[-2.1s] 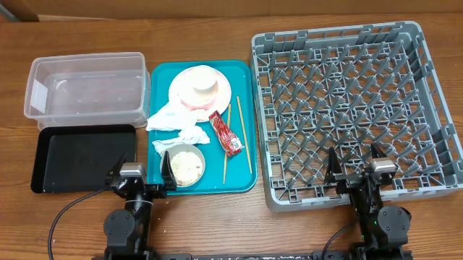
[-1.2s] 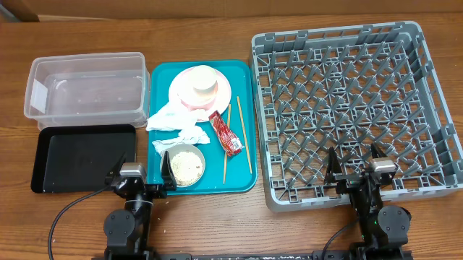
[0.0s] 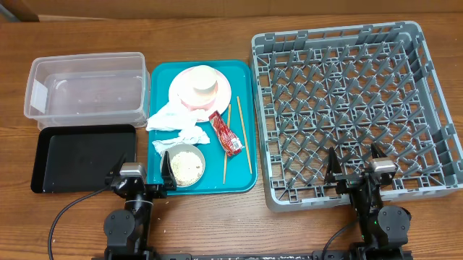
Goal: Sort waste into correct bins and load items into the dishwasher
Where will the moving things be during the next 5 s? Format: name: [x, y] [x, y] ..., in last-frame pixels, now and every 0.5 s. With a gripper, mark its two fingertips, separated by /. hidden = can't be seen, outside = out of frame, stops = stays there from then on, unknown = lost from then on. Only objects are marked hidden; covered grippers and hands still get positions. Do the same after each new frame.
robot's left gripper: [128, 153]/[166, 153] [128, 153]/[166, 153] [122, 157]/[162, 156] [132, 146]/[171, 142] [147, 127]/[180, 128] [170, 127]/[200, 141] [171, 126]/[198, 142] [182, 137]/[188, 141] [178, 123]/[188, 129] [171, 111]/[193, 123] [175, 112]/[191, 120]

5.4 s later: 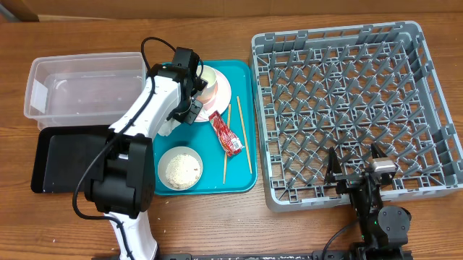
crumpled white napkin: [174, 118] [173, 117] [173, 119] [178, 123] [185, 126] [184, 126] [180, 123] [163, 101] [105, 94] [101, 94] [97, 94]
robot's left gripper: [182, 116]/[183, 116] [180, 112]/[180, 112] [181, 116]/[182, 116] [193, 114]/[195, 115] [185, 106]/[204, 114] [185, 111]/[198, 116] [192, 116]/[192, 116] [164, 73]/[164, 73] [92, 77]/[92, 77] [86, 80]/[93, 77] [86, 84]/[106, 78]

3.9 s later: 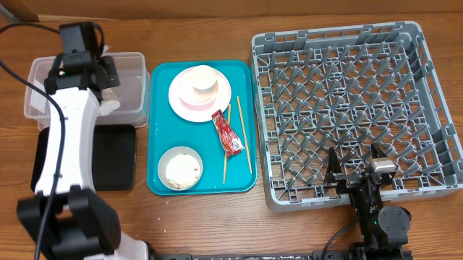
crumpled white napkin: [106, 94] [101, 94] [97, 94] stops
red wrapper: [227, 134] [227, 134] [227, 134] [227, 134] [226, 134] [226, 134] [211, 123] [153, 103] [109, 88] [119, 91] [122, 92]
robot's left gripper: [95, 75]/[95, 75] [88, 79]/[91, 79] [82, 85]/[103, 79] [168, 102]/[187, 98] [214, 134]/[232, 130] [223, 143]/[226, 142] [222, 130]/[223, 130] [174, 107]/[174, 107] [109, 95]/[110, 94] [111, 103]/[127, 87] [174, 147]/[177, 146]

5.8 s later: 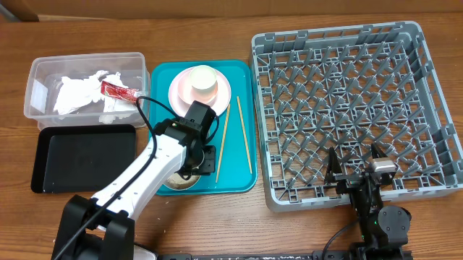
grey bowl: [180, 168] [180, 168] [180, 166] [179, 157] [152, 145] [118, 141] [96, 139] [82, 139] [79, 138] [84, 136] [129, 128]
white rice: [183, 170] [183, 170] [183, 169] [180, 161] [151, 149] [115, 146] [97, 153] [89, 165] [85, 170] stops
robot's left gripper: [197, 169]/[206, 169] [199, 171]/[204, 171] [203, 171]/[203, 171] [203, 158]/[203, 158] [173, 139]/[173, 139] [124, 125]/[124, 125] [84, 135]/[84, 135] [73, 139]/[73, 139] [70, 138]/[70, 138] [78, 135]/[78, 135] [130, 121]/[130, 121]

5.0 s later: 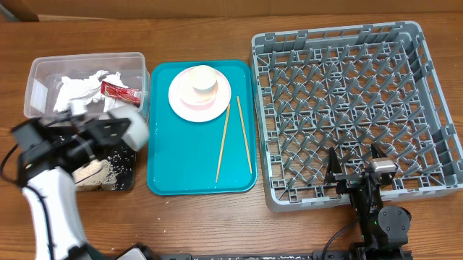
grey bowl: [129, 128] [175, 140] [185, 150] stops
robot's left gripper: [130, 121]/[130, 121] [196, 139]/[197, 139] [206, 153]/[206, 153] [202, 144]/[212, 144] [193, 106]/[201, 105] [128, 113]/[130, 112] [112, 118]/[115, 115] [101, 129]/[127, 105] stops
robot's right gripper: [332, 148]/[372, 144] [332, 148]/[372, 144] [332, 148]/[372, 144] [332, 146]/[372, 140] [344, 135]/[390, 127] [268, 109]/[295, 102] [208, 143]/[238, 133] [220, 133]/[229, 132] [221, 138]/[229, 137] [220, 131]/[228, 131] [219, 134]/[227, 134]

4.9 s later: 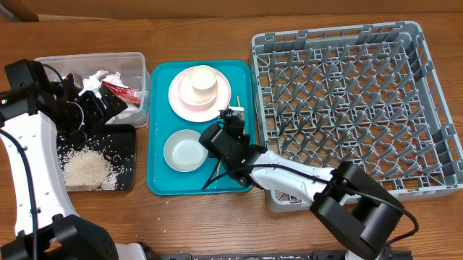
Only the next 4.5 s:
wooden chopstick: [223, 143] [224, 143] [225, 143] [226, 144] [227, 143] [240, 140] [259, 137] [279, 134] stops
robot's right gripper: [220, 134]/[227, 134] [223, 136]/[231, 136] [227, 136]/[235, 137] [228, 139]/[231, 139] [229, 138]/[230, 138] [233, 116]/[233, 116] [276, 106]/[276, 106] [276, 109]/[285, 107] [242, 111]/[251, 108] [226, 127]/[237, 123]

